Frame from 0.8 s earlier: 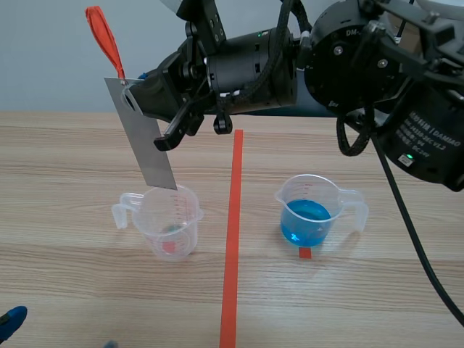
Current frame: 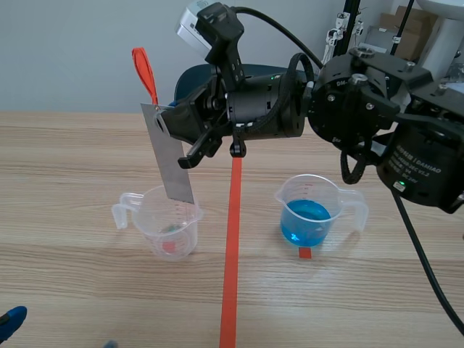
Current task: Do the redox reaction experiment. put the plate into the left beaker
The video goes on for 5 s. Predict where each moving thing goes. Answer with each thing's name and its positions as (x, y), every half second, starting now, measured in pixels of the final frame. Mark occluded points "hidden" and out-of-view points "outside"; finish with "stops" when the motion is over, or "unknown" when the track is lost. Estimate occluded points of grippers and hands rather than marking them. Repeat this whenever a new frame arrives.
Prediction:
metal plate with red ribbon: (167, 152) (167, 159) (159, 176) (141, 106) (156, 137) (153, 165) (157, 180) (148, 196) (153, 210) stops
robot's right gripper: (163, 118) (164, 127) (154, 145) (136, 65) (152, 101) (147, 132) (151, 150) (140, 168) (145, 185) (144, 185) (150, 186)

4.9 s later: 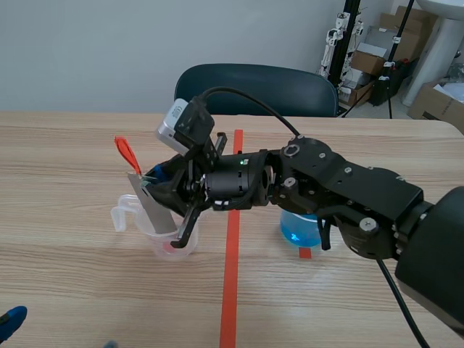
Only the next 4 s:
metal plate with red ribbon: (155, 207) (153, 223) (152, 232) (153, 233) (152, 235) stops
robot's right gripper: (148, 182) (152, 189) (152, 188) (152, 188) (156, 201) (151, 208) stops

